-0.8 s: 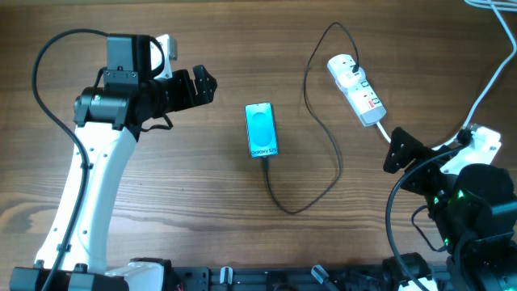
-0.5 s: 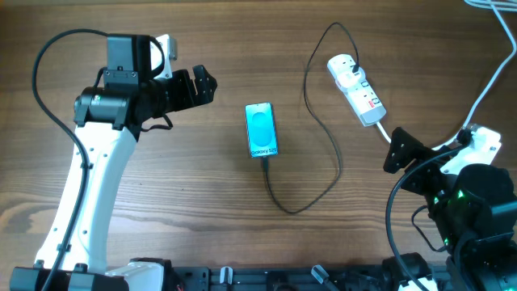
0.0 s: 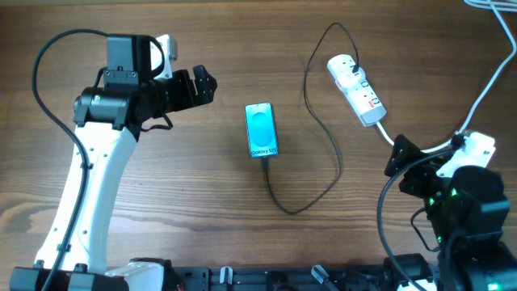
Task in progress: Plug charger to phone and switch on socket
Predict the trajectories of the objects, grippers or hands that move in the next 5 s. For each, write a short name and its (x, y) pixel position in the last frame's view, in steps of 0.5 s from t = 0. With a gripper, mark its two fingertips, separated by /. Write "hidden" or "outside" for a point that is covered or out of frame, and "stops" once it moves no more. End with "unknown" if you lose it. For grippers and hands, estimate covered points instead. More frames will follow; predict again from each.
robot's left gripper: (177, 93)/(215, 84) (177, 93)/(215, 84) (177, 93)/(215, 84) (177, 93)/(215, 84) (161, 95)/(201, 84) (146, 156)/(188, 146) (142, 166)/(182, 162) (132, 151)/(173, 147) (134, 155)/(178, 154) stops
robot's right gripper: (399, 138)/(444, 154) (378, 144)/(422, 144) (372, 149)/(417, 146) stops

